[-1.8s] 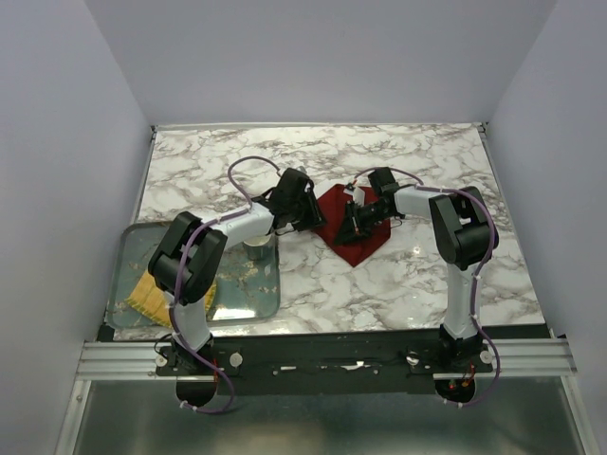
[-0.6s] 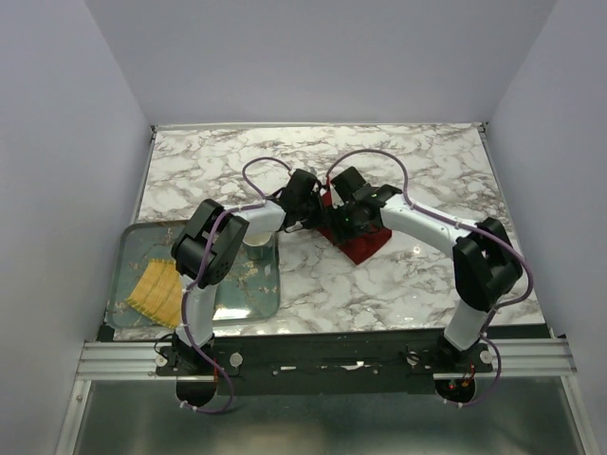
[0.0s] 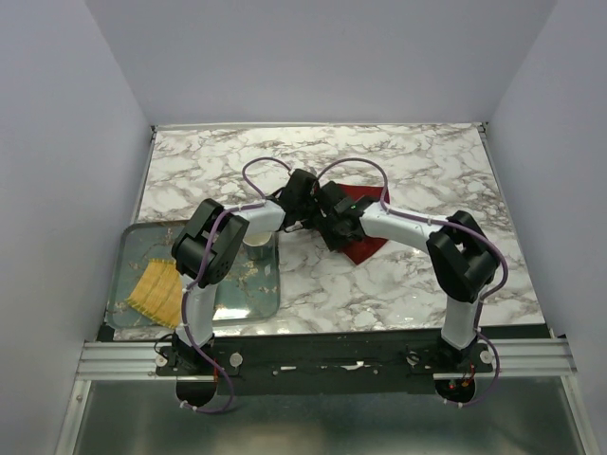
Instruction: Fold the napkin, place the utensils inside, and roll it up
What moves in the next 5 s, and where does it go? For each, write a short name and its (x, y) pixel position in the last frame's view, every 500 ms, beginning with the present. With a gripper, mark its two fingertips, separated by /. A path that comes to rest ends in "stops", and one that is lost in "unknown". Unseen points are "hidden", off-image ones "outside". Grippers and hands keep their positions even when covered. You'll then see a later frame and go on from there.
robot's left gripper: (331, 223)/(331, 223) (331, 223)/(331, 223) (314, 218)/(327, 215) (321, 209)/(327, 207) (324, 224)/(324, 224) (326, 225)/(326, 225) (326, 225)/(326, 225) (326, 225)/(326, 225) (327, 225)/(327, 225) (319, 218)/(328, 216) (324, 210)/(328, 208)
robot's right gripper: (333, 245)/(347, 236) (339, 245)/(343, 243) (330, 247)/(332, 246) (333, 248)/(334, 248) (335, 248)/(336, 249) (339, 248)/(352, 244) (336, 235)/(353, 227) (335, 242)/(344, 237) (333, 249)/(345, 243) (335, 247)/(339, 245) (336, 246)/(338, 247)

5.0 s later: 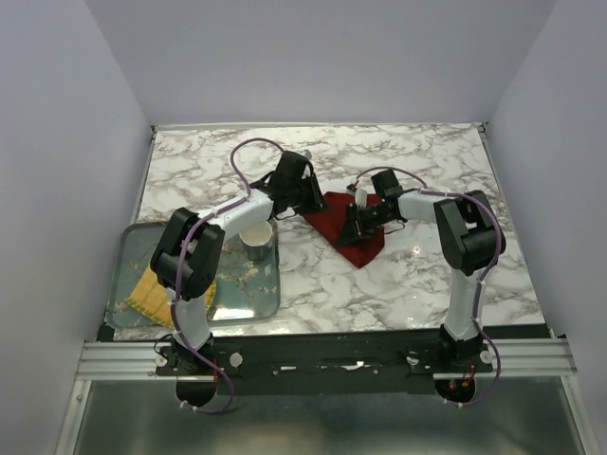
robot's left gripper: (324, 210)/(328, 209) (327, 224)/(327, 224) (328, 224)/(328, 224) (328, 224)/(328, 224) (327, 224)/(327, 224) (319, 215)/(326, 213) (323, 204)/(328, 203) (330, 220)/(332, 219) (334, 221)/(336, 220) stops
robot's right gripper: (336, 246)/(338, 247) (339, 249)/(341, 249) (339, 245)/(353, 239) (336, 252)/(350, 241) (342, 246)/(347, 241) (338, 244)/(342, 241) (340, 242)/(343, 242) (340, 242)/(342, 243) (343, 241)/(347, 242) (349, 242)/(365, 238) (344, 243)/(360, 235)

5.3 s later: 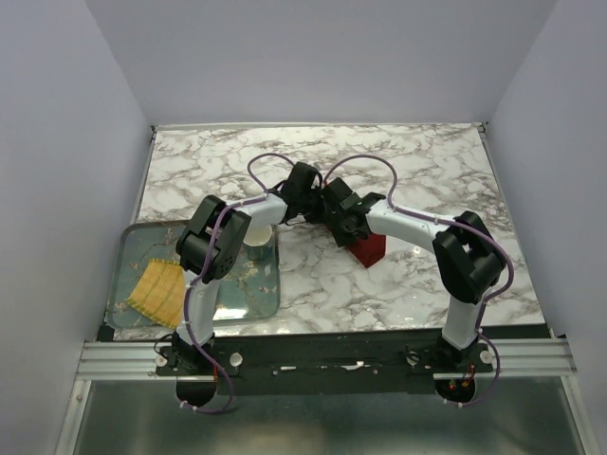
dark red napkin: (359, 228) (358, 227) (357, 226) (351, 231) (351, 232) (350, 232) (349, 231) (347, 230) stops
robot's left gripper: (336, 220)/(337, 219) (333, 219)/(336, 217) (324, 204)/(331, 202) (333, 218)/(338, 216) (330, 221)/(332, 220) (330, 221)/(331, 220) (330, 220)/(331, 220) (328, 219)/(330, 219) (320, 207)/(328, 204) (324, 211)/(327, 210) (325, 220)/(327, 219)
robot's right gripper: (344, 241)/(356, 236) (348, 239)/(352, 238) (348, 238)/(350, 238) (340, 244)/(341, 245) (344, 246)/(346, 246) (341, 245)/(354, 238) (337, 252)/(352, 241) (344, 245)/(350, 241) (340, 243)/(344, 241) stops

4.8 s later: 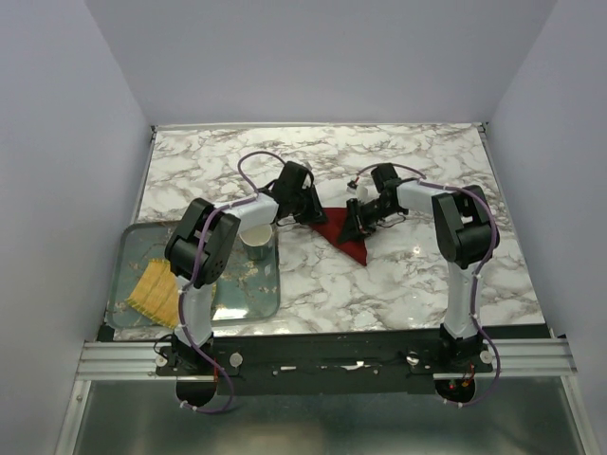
robot's left gripper: (324, 220)/(327, 219) (325, 220)/(327, 219) (325, 220)/(327, 219) (325, 220)/(327, 219) (324, 218)/(328, 217) (321, 198)/(327, 197) (327, 216)/(332, 215) (328, 215)/(332, 214) (328, 215)/(332, 214) (322, 215)/(327, 214) (324, 204)/(331, 202)
robot's right gripper: (338, 242)/(341, 243) (337, 241)/(350, 237) (338, 238)/(351, 230) (334, 245)/(348, 237) (340, 243)/(345, 240) (338, 241)/(342, 240) (336, 241)/(342, 242) (333, 238)/(347, 232) (333, 244)/(348, 236) (333, 243)/(338, 240) (338, 239)/(341, 239)

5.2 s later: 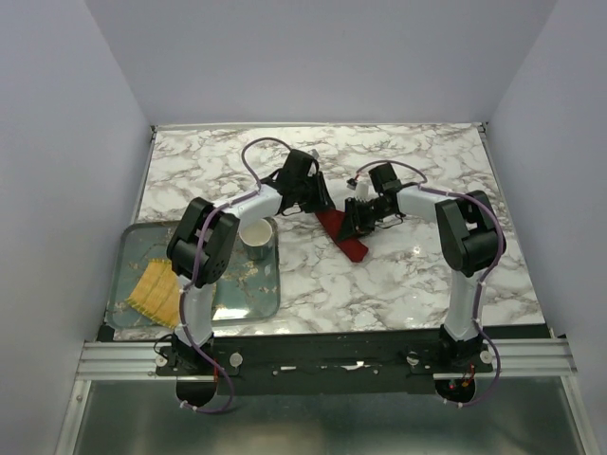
dark red napkin: (341, 233) (342, 235) (342, 235) (343, 233) (342, 229) (340, 228) (339, 225) (340, 222) (343, 220) (344, 223) (345, 229)
robot's left gripper: (328, 208)/(334, 207) (329, 213)/(333, 211) (329, 213)/(333, 212) (328, 213)/(333, 212) (326, 213)/(332, 211) (322, 203)/(329, 201) (316, 202)/(323, 200) (307, 198)/(315, 195) (310, 199)/(317, 196) (324, 201)/(332, 198) (339, 206)/(345, 204)
robot's right gripper: (336, 240)/(339, 240) (343, 240)/(354, 237) (339, 234)/(350, 230) (339, 240)/(351, 234) (342, 235)/(349, 232) (340, 234)/(351, 229) (336, 233)/(351, 225) (336, 236)/(351, 228) (342, 233)/(349, 230) (343, 233)/(347, 233) (344, 233)/(349, 235)

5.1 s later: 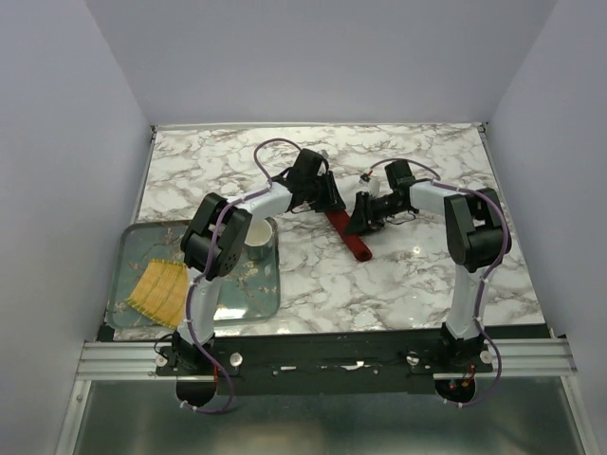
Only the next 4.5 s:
robot's left gripper: (338, 208)/(345, 207) (337, 209)/(343, 207) (333, 208)/(339, 206) (333, 207)/(339, 205) (328, 205)/(335, 203) (324, 193)/(332, 190) (345, 200)/(351, 198) stops
robot's right gripper: (344, 233)/(350, 235) (341, 232)/(356, 227) (339, 241)/(356, 233) (345, 236)/(359, 228) (349, 232)/(354, 230) (353, 228)/(356, 228) (353, 228)/(358, 231) (355, 225)/(367, 224) (345, 229)/(365, 220) (348, 230)/(365, 221)

